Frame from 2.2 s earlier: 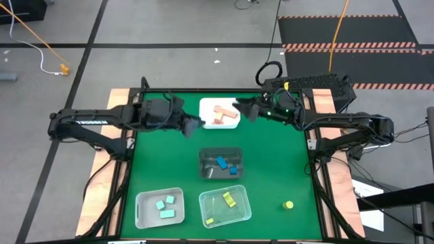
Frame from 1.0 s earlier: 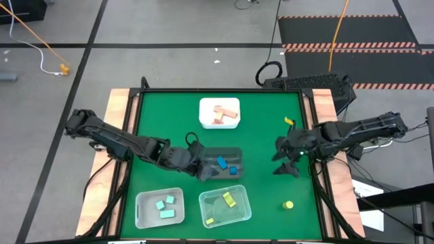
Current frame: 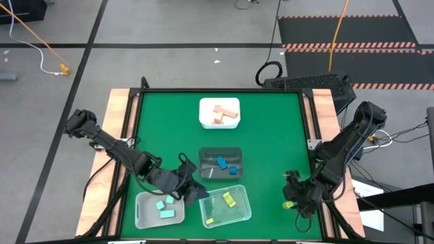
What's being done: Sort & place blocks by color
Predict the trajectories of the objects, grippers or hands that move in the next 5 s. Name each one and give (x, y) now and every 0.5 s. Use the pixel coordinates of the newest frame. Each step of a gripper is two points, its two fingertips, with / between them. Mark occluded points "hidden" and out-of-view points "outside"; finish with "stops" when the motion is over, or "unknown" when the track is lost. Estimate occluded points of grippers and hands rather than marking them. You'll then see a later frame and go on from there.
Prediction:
yellow cylinder block: (288, 205) hidden hidden hidden (240, 185) (238, 182) (237, 181) (236, 179) (235, 177) (230, 186) (225, 197)
robot's left gripper: (207, 190)/(209, 196) (205, 192)/(208, 198) (210, 189)/(212, 194) (212, 188)/(214, 194) (218, 178)/(219, 185) (221, 176)/(220, 181) (221, 177)/(221, 180) (228, 180)/(229, 183) (238, 176)/(238, 178) (237, 178)/(238, 179) (231, 194)/(232, 196)
robot's right gripper: (292, 209)/(286, 193) (288, 212)/(284, 199) (288, 209)/(287, 204) (263, 194)/(261, 189) (243, 188)/(241, 182) (238, 186)/(236, 180) (237, 184)/(236, 178) (236, 183)/(235, 176) (234, 180)/(233, 173) (238, 184)/(236, 173) (253, 193)/(248, 182)

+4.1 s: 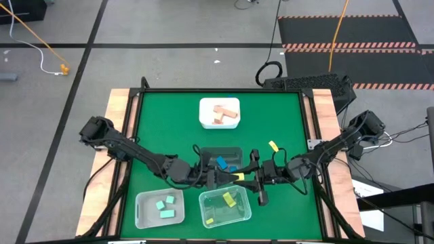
yellow cylinder block: (235, 177) (229, 188) (224, 199) (219, 211) (220, 215) (223, 216) (222, 214) stops
robot's left gripper: (238, 177)/(238, 178) (237, 179)/(237, 180) (225, 200)/(227, 201) (218, 210)/(222, 210) (220, 211)/(224, 211) (224, 211)/(228, 213) (230, 183)/(233, 187) (210, 125)/(215, 128) (193, 111)/(200, 112) (192, 109)/(199, 111) (198, 108)/(205, 110)
robot's right gripper: (234, 180)/(233, 173) (241, 184)/(238, 172) (253, 194)/(249, 183) (250, 192)/(247, 181) (249, 189)/(246, 179) (244, 178)/(243, 168) (240, 164)/(240, 154) (240, 164)/(240, 154) (238, 155)/(240, 145) stops

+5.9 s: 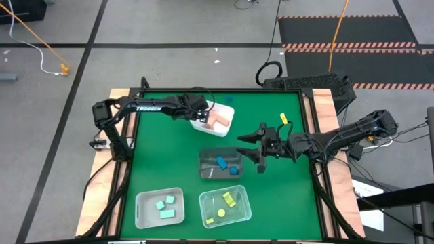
yellow cylinder block: (221, 213) (221, 213) (221, 213) (221, 213) (221, 213) (221, 213) (221, 213) (218, 211) (212, 208) stops
white tub with peach blocks: (212, 118) (207, 115) (203, 112) (199, 109) stops
clear tub with yellow blocks: (225, 206) (225, 206) (225, 206) (225, 206) (225, 206) (225, 206) (225, 206) (221, 204) (215, 201) stops
robot's left gripper: (194, 113)/(194, 113) (179, 107)/(179, 107) (178, 106)/(179, 106) (178, 106)/(182, 106) (178, 102)/(185, 103) (178, 89)/(185, 90) (182, 75)/(188, 75) stops
robot's right gripper: (237, 148)/(238, 138) (240, 120)/(246, 113) (238, 110)/(243, 105) (236, 108)/(240, 101) (238, 106)/(242, 99) (238, 100)/(244, 95) (236, 95)/(242, 89) (228, 98)/(232, 89) (227, 100)/(230, 91) (227, 102)/(230, 92) (227, 100)/(228, 97)

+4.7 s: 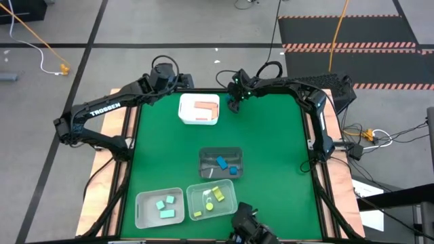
small blue block: (229, 99) (229, 99) (231, 100) (234, 102) (237, 103) (231, 105) (231, 126) (230, 147) (230, 152) (231, 158) (231, 160)
robot's left gripper: (183, 75)/(188, 75) (183, 76)/(189, 76) (184, 77)/(190, 76) (185, 79)/(191, 79) (184, 80)/(190, 81) (181, 85)/(187, 86) (185, 96)/(191, 98) (194, 114)/(199, 115) (196, 132)/(201, 133) (203, 148)/(208, 150) (216, 183)/(220, 186)
robot's right gripper: (226, 102)/(229, 95) (227, 98)/(228, 97) (230, 97)/(230, 97) (234, 102)/(234, 102) (236, 99)/(236, 99) (232, 100)/(232, 100) (225, 120)/(225, 120) (233, 145)/(233, 145) (233, 157)/(233, 157) (232, 161)/(233, 158) (231, 163)/(231, 155)

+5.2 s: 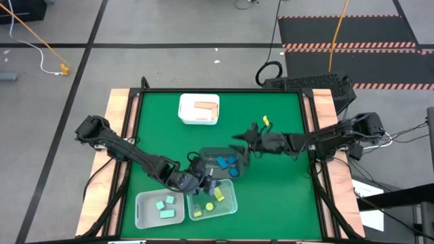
white tub with peach blocks: (199, 109) (199, 109) (199, 109) (200, 110) (201, 113) (215, 118) (220, 115) (224, 112) stops
robot's left gripper: (217, 182)/(221, 184) (215, 189)/(220, 191) (211, 192)/(215, 195) (210, 191)/(215, 194) (210, 191)/(215, 194) (210, 191)/(215, 194) (210, 192)/(215, 195) (208, 197)/(212, 200) (200, 195)/(204, 199) (198, 199)/(201, 205) (200, 195)/(202, 202)
robot's right gripper: (229, 145)/(231, 138) (221, 114)/(226, 112) (213, 110)/(219, 109) (217, 107)/(219, 106) (218, 108)/(219, 108) (232, 111)/(233, 111) (239, 104)/(239, 104) (241, 117)/(241, 117) (238, 119)/(242, 120) (235, 132)/(239, 127) (240, 175)/(239, 166)

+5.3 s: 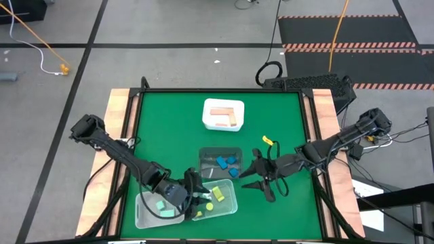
yellow cylinder block: (210, 206) (210, 206) (211, 209) (215, 219) (217, 220) (219, 221) stops
clear tub with yellow blocks: (212, 200) (212, 200) (213, 203) (217, 213) (219, 212) stops
robot's left gripper: (211, 193)/(211, 201) (194, 180)/(195, 188) (197, 182)/(199, 189) (207, 198)/(207, 199) (209, 196)/(209, 196) (211, 193)/(211, 195) (211, 194)/(211, 198) (210, 184)/(209, 193) (176, 168)/(178, 177) (160, 166)/(163, 174) (160, 164)/(163, 171)
robot's right gripper: (242, 185)/(240, 176) (244, 189)/(242, 180) (244, 188)/(243, 179) (246, 187)/(244, 179) (246, 187)/(244, 179) (246, 187)/(245, 179) (246, 187)/(245, 179) (256, 181)/(254, 173) (259, 177)/(257, 170) (263, 170)/(263, 163) (266, 168)/(265, 162)

